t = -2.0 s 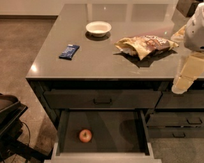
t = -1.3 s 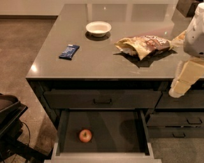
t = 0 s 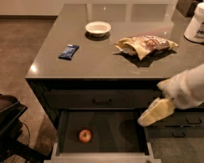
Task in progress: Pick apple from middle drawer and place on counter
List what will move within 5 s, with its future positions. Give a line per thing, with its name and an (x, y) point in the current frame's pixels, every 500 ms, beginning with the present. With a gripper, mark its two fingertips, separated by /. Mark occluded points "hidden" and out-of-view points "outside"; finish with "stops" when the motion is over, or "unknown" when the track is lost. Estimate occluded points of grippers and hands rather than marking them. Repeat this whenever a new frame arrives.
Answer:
robot gripper with beige fingers: (141, 123)/(158, 85) (126, 124)/(147, 92) (118, 126)/(141, 98) (115, 129)/(138, 105) (112, 132)/(135, 111) (110, 134)/(133, 112) (104, 140)/(129, 115) (98, 144)/(122, 118) (96, 145)/(120, 120) (91, 147)/(114, 121) (87, 149)/(108, 122)

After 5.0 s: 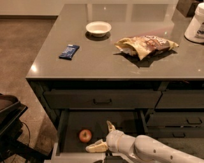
dark gray drawer: (103, 136) (103, 136) (103, 136) (103, 136) (103, 136) (103, 136) (103, 136) (103, 136) (103, 137) (103, 142) (103, 143)
robot gripper with beige fingers: (87, 149)/(108, 122) (90, 149)/(107, 122) (91, 148)/(106, 122) (91, 145)/(105, 120) (87, 144)/(101, 118) (84, 144)/(97, 119) (82, 145)/(95, 120) (81, 145)/(95, 121) (79, 145)/(95, 121) (77, 145)/(92, 124) (79, 138)/(88, 126)

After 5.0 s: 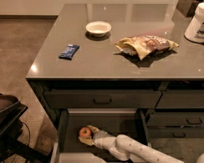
red apple: (85, 133) (85, 134) (85, 134) (88, 133) (96, 130) (100, 132) (99, 133) (99, 133) (99, 132) (104, 133) (105, 127)
robot gripper with beige fingers: (79, 138)/(88, 126) (79, 138)/(88, 126) (79, 138)/(87, 126) (82, 138)/(89, 125) (91, 136)/(96, 123) (96, 139)/(99, 124) (95, 140)/(98, 126) (95, 141)/(98, 125) (95, 141)/(98, 123) (98, 143)/(102, 123) (100, 137)/(103, 117)

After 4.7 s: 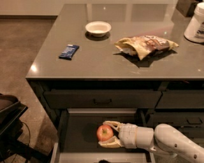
red apple: (105, 133) (105, 124) (105, 113) (105, 100) (102, 91) (98, 72) (91, 61) (85, 53) (84, 49) (82, 48) (81, 46)
robot gripper with beige fingers: (99, 143)/(104, 123) (100, 135)/(103, 113) (100, 124)/(102, 101) (100, 112)/(101, 88) (98, 103)/(98, 79) (95, 85)/(92, 61) (89, 72)/(85, 51) (84, 64)/(80, 44) (85, 63)/(80, 37) (88, 66)/(81, 33) (91, 69)/(82, 29)

